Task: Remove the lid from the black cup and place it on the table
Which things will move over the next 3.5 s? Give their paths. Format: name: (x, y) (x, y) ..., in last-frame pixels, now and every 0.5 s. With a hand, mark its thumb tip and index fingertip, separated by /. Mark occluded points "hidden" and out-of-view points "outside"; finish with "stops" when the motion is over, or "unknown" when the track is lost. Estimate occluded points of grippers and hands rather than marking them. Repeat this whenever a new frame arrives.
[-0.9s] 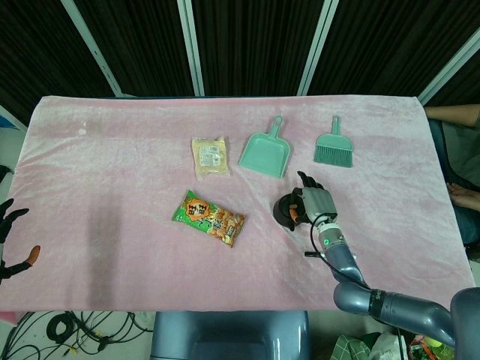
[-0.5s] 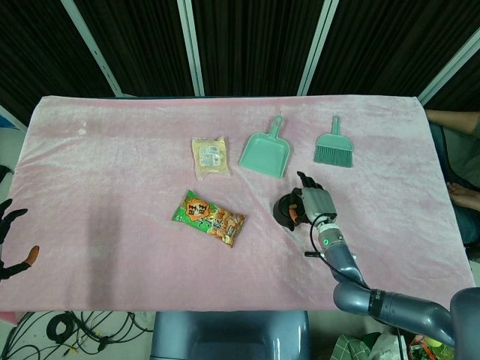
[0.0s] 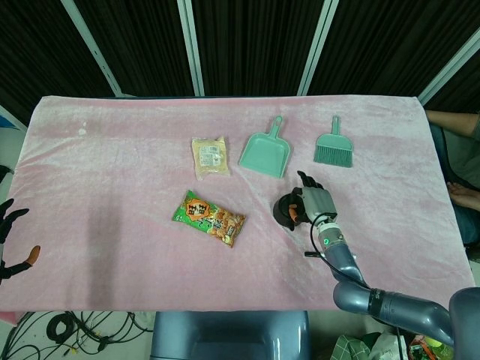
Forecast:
black round lid: (292, 205) (292, 205) (294, 200) (309, 205) (336, 224) (342, 235) stops
right robot hand: (291, 209)/(293, 201) (291, 209)/(293, 201) (294, 202)/(295, 195) (311, 207)/(311, 200) (337, 226)/(337, 219) (343, 236)/(342, 228) (340, 238)/(343, 214) (338, 238)/(347, 191)

